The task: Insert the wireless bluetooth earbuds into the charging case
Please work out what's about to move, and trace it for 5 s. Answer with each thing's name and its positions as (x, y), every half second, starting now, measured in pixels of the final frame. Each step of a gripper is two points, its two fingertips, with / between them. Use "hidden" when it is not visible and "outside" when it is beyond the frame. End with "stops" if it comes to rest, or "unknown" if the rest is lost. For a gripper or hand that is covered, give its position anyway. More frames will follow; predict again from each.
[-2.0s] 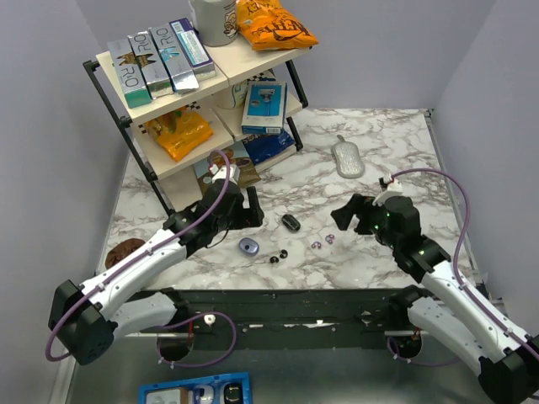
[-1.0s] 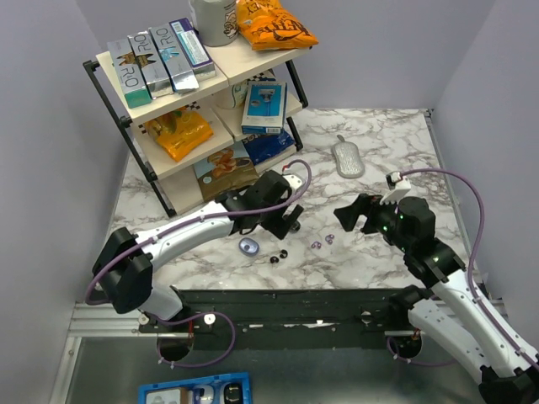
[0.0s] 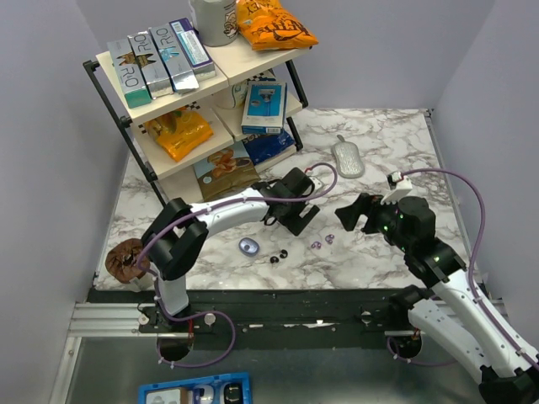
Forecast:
robot's left gripper: (281, 211)/(299, 228) (280, 215)/(298, 230) (281, 217)/(299, 231) (283, 216)/(300, 230) (283, 216)/(299, 230) (284, 216)/(299, 231) (283, 217)/(297, 231) (284, 218)/(296, 231) (279, 216)/(293, 229) (295, 226)/(306, 244) (304, 236)/(313, 258)
robot's right gripper: (338, 210)/(360, 209) (339, 209)/(361, 207) (339, 209)/(362, 208) (340, 210)/(363, 208) (340, 210)/(363, 208) (341, 212)/(364, 210) (341, 212)/(363, 211) (341, 214)/(364, 212) (343, 212)/(365, 212) (328, 222)/(347, 216) (312, 241)/(329, 230)

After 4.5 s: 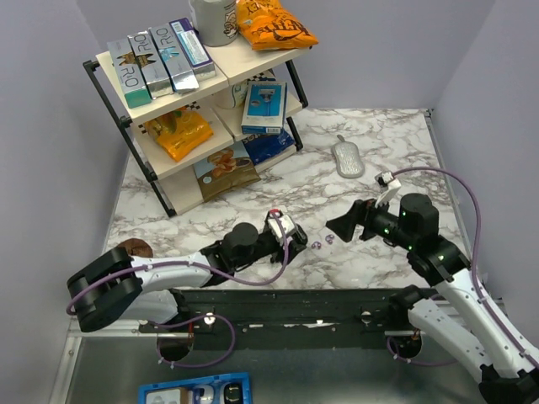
black charging case: (299, 237) (301, 242) (303, 246) (304, 247) (303, 247) (304, 246) (303, 244) (304, 242) (306, 242) (312, 238) (321, 242)
robot's left gripper: (295, 226)/(306, 244) (304, 236)/(313, 258) (304, 237)/(313, 259) (304, 237)/(313, 259) (301, 237)/(311, 259) (298, 237)/(309, 259) (296, 235)/(308, 256) (298, 234)/(310, 255) (300, 233)/(312, 254) (295, 228)/(311, 253) (283, 216)/(297, 242)
robot's right gripper: (328, 222)/(347, 216) (312, 241)/(329, 230) (305, 246)/(321, 235) (304, 245)/(322, 234) (306, 242)/(324, 232) (310, 240)/(329, 230) (306, 237)/(318, 229) (305, 237)/(313, 232) (308, 235)/(308, 235) (315, 231)/(315, 231) (325, 230)/(325, 230)

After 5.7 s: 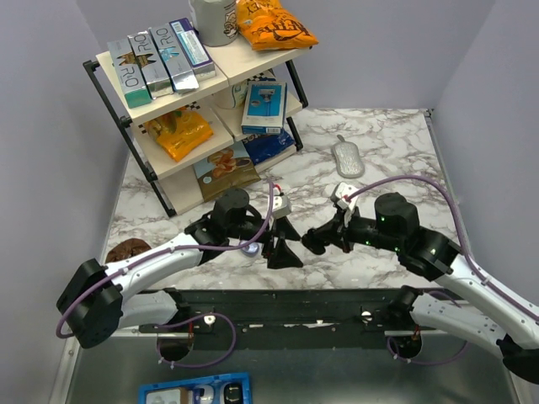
black charging case: (314, 242) (307, 243) (306, 241) (306, 241) (305, 241) (292, 238) (276, 231) (263, 225) stops
robot's left gripper: (303, 240)/(304, 263) (305, 238)/(306, 258) (305, 240)/(306, 253) (306, 244)/(307, 250) (305, 246)/(306, 252) (296, 245)/(298, 251) (267, 226)/(272, 232) (263, 228)/(269, 233) stops
robot's right gripper: (316, 231)/(316, 231) (308, 233)/(308, 233) (306, 231)/(306, 231) (305, 232)/(305, 232) (302, 240)/(308, 226) (315, 211)/(334, 202) (295, 245)/(304, 240) (285, 250)/(290, 249) (285, 253)/(291, 253) (284, 252)/(288, 252) (288, 252)/(288, 252)

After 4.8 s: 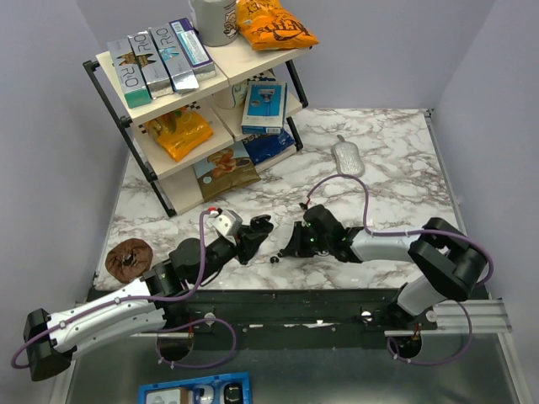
black charging case: (261, 224) (266, 225) (275, 225) (293, 244) (299, 254) (298, 255) (297, 255) hidden hidden hidden hidden
black earbud: (281, 253) (296, 248) (315, 241) (321, 245) (317, 252) hidden hidden hidden hidden hidden hidden
robot's left gripper: (262, 228)/(267, 233) (263, 229)/(269, 233) (275, 229)/(279, 235) (295, 249)/(295, 256) (296, 259)/(295, 266) (297, 258)/(296, 264) stops
robot's right gripper: (285, 252)/(286, 252) (301, 238)/(301, 238) (322, 235)/(322, 235) (325, 245)/(325, 245) (322, 249)/(322, 249) (313, 258)/(313, 258) (312, 259)/(312, 259) (311, 255)/(311, 255) (308, 256)/(308, 256) stops

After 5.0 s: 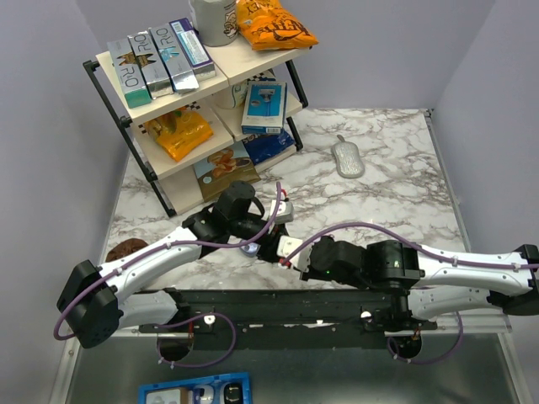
black charging case: hidden (299, 247) (301, 245) (303, 246) (303, 243) (303, 244) (303, 245) (301, 245) (294, 238) (275, 235) (268, 236)
robot's left gripper: (299, 254)/(298, 260) (301, 251)/(300, 258) (299, 248)/(299, 255) (303, 248)/(304, 255) (303, 245)/(305, 252) (304, 247)/(305, 254) (304, 248)/(305, 255) (303, 246)/(305, 253) (294, 240)/(296, 247) (274, 237)/(278, 245) (268, 239)/(271, 246)
robot's right gripper: (304, 257)/(304, 256) (306, 258)/(308, 250) (325, 236)/(327, 233) (312, 245)/(312, 245) (312, 244)/(312, 244) (313, 240)/(313, 240) (310, 244)/(310, 244) (305, 251)/(305, 251) (328, 231)/(330, 230) (293, 254)/(296, 252) (271, 264)/(273, 262)

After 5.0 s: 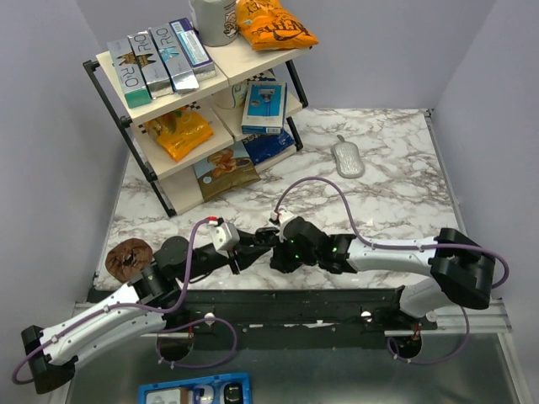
robot's right gripper: (271, 264)/(273, 262) (273, 256)/(279, 253) (273, 259)/(279, 257) (279, 257)/(279, 257) (310, 223)/(310, 223) (330, 223)/(330, 223) (318, 222)/(326, 220) (334, 214)/(339, 214) (336, 226)/(343, 227) (326, 217)/(334, 217) (324, 220)/(330, 220)

